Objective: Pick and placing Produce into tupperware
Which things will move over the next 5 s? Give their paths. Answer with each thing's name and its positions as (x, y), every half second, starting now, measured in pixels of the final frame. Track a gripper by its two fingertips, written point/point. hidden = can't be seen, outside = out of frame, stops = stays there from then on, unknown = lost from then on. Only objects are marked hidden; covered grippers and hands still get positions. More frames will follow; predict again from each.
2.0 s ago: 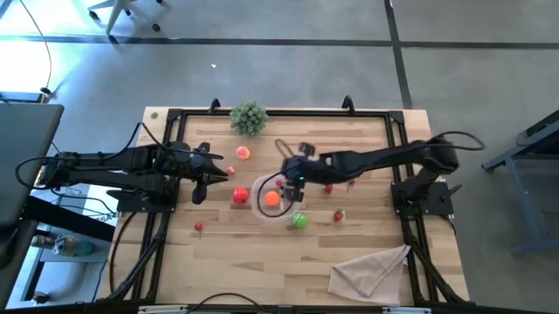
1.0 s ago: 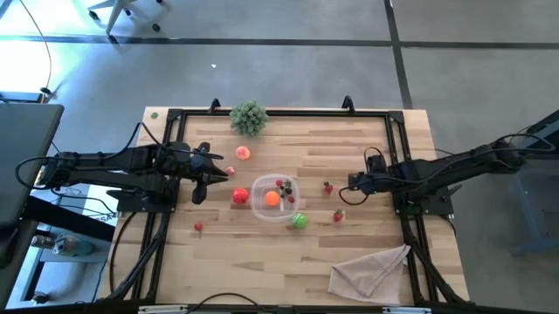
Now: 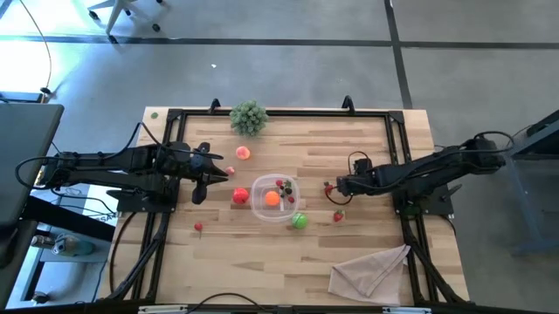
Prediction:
robot's right gripper: (349, 181)/(355, 181) (346, 180)/(356, 180) (348, 180)/(354, 179) (349, 179)/(353, 179) (339, 175)/(344, 174) (300, 161)/(304, 157) (279, 192)/(280, 187) (276, 191)/(276, 186) (279, 192)/(280, 188) stops

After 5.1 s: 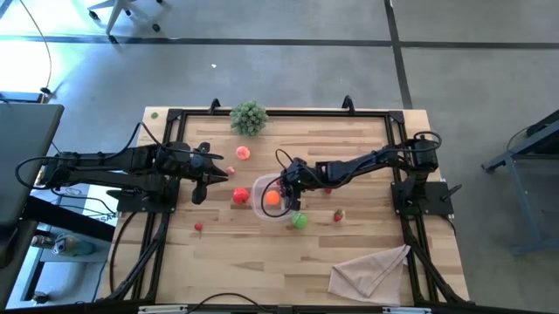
robot's right gripper: (280, 191)/(281, 184) (273, 188)/(274, 180) (297, 161)/(303, 154) (339, 177)/(347, 173) (326, 186)/(333, 182) (327, 190)/(333, 185) stops

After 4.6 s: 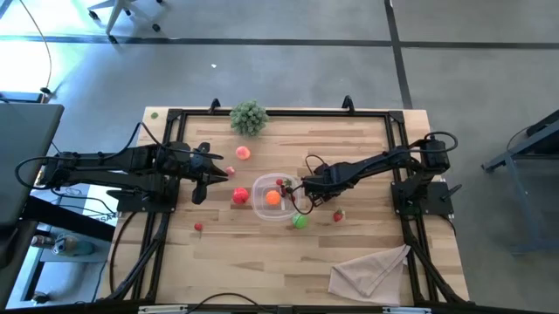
robot's right gripper: (326, 193)/(333, 189) (327, 193)/(333, 189) (327, 190)/(336, 185) (327, 191)/(337, 188) (327, 190)/(337, 187) (328, 190)/(335, 187) (328, 185)/(334, 183) (326, 170)/(332, 167) (305, 153)/(311, 149) (271, 185)/(274, 178) (279, 205)/(279, 198)

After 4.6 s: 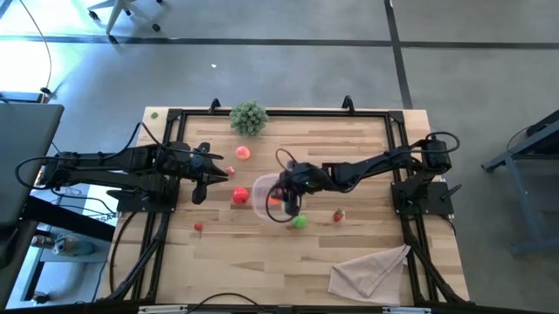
robot's right gripper: (271, 197)/(272, 190) (281, 203)/(281, 196) (281, 200)/(283, 193) (282, 198)/(284, 188) (284, 192)/(286, 183) (321, 194)/(328, 189) (342, 213)/(351, 211) (344, 217)/(353, 217) (338, 224)/(348, 223) (333, 221)/(344, 220) (331, 216)/(343, 216)

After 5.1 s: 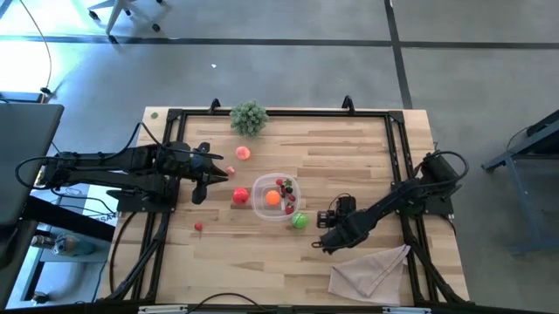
strawberry with leafy top: hidden hidden hidden hidden hidden hidden hidden (305, 180) (282, 189) (281, 191) hidden
robot's right gripper: (331, 215)/(343, 216) (331, 214)/(343, 215) (333, 214)/(345, 215) (335, 215)/(344, 216) (336, 214)/(344, 214) (331, 208)/(339, 207) (320, 182)/(327, 178) (302, 179)/(310, 174) (276, 198)/(278, 189) (279, 198)/(281, 191) (282, 191)/(286, 184)

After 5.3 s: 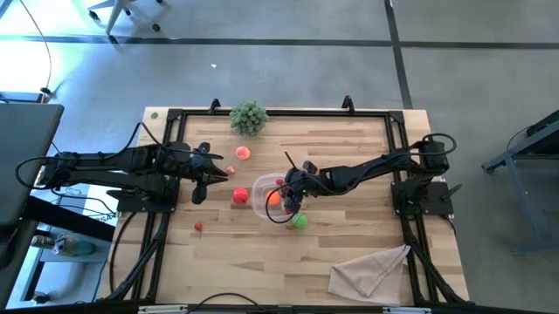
robot's right gripper: (284, 192)/(288, 184) (279, 190)/(284, 181) (273, 191)/(278, 180) (275, 218)/(276, 206) (279, 235)/(280, 225) (275, 221)/(278, 210) (295, 212)/(305, 210) (294, 224)/(304, 221) stops

